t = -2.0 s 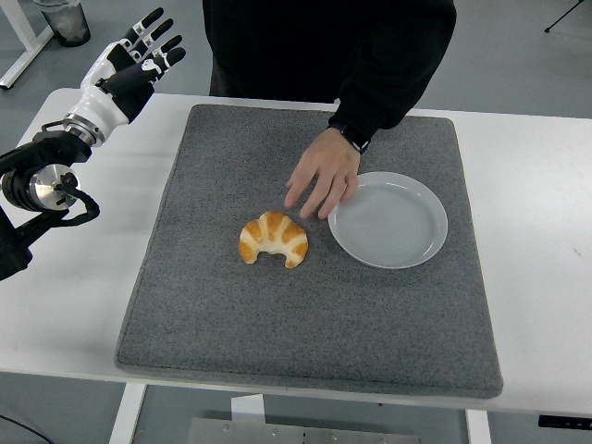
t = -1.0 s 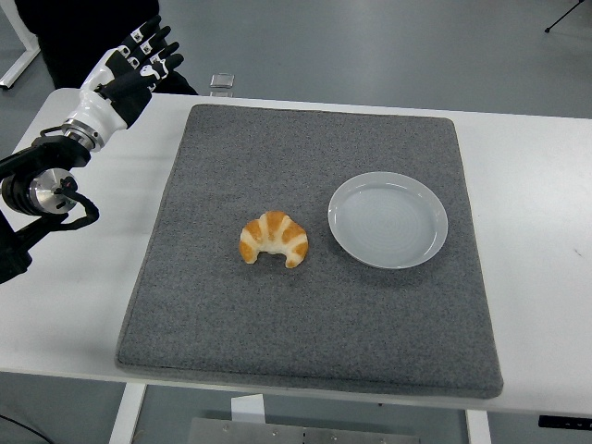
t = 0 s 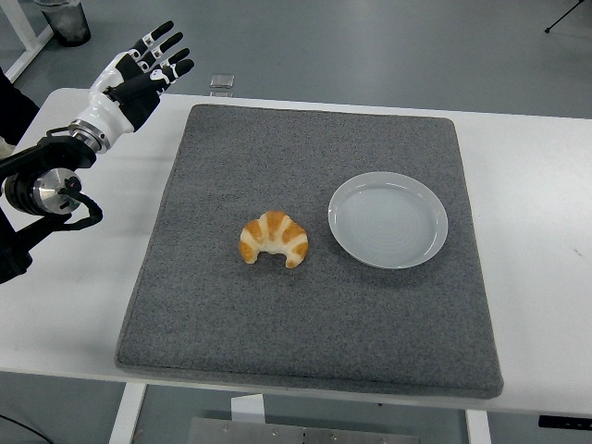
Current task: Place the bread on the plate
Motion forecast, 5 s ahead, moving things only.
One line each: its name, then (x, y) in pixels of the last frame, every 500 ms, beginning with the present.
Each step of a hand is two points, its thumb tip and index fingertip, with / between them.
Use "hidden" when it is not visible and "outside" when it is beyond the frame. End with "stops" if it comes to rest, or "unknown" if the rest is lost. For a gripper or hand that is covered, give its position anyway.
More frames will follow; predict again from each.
croissant bread: (274, 238) (274, 238) (274, 238) (274, 238) (274, 238) (274, 238) (275, 236) (272, 231) (267, 195) (181, 117) (225, 28)
black and white robot hand: (192, 63)/(171, 23) (234, 48)/(221, 1) (265, 101)/(279, 37) (260, 186)/(299, 113) (259, 240)/(300, 173) (271, 261)/(304, 197) (282, 257)/(307, 207) (280, 248)/(300, 221) (276, 210)/(293, 182) (192, 133)/(206, 102) (237, 45)/(257, 9)

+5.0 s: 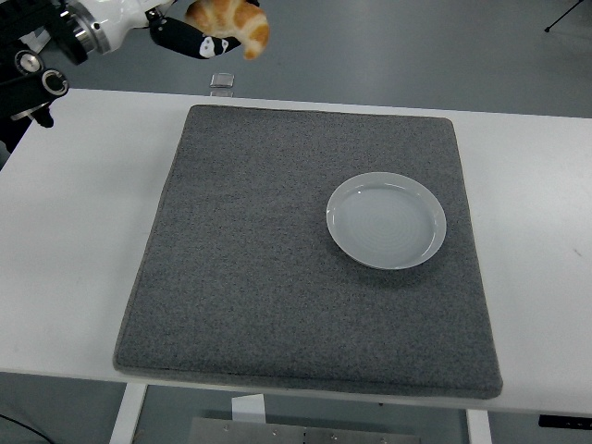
croissant bread: (228, 24) (382, 107) (367, 176) (376, 206) stops
black and white robot hand: (240, 41)/(259, 5) (387, 123)/(414, 97) (373, 190)/(396, 166) (382, 219)/(405, 197) (382, 225)/(405, 196) (382, 228)/(410, 181) (394, 199)/(420, 129) (410, 154)/(428, 74) outside (222, 9)/(213, 0) (207, 25)/(189, 2)

